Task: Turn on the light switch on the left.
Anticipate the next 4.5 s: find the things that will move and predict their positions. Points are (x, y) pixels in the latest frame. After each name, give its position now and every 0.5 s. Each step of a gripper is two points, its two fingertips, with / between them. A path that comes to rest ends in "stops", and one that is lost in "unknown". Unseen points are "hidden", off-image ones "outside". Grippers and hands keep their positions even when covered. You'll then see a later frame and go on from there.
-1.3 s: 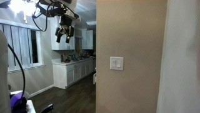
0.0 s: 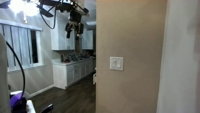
gripper: (77, 40)/(69, 38) (99, 39)/(90, 37) (107, 39)/(99, 37) (107, 39)/(99, 37) (114, 44)/(105, 42) (112, 52)/(106, 50) (114, 55)/(112, 54) (114, 58)/(114, 58) (113, 63)/(113, 63) (113, 62)/(113, 62)

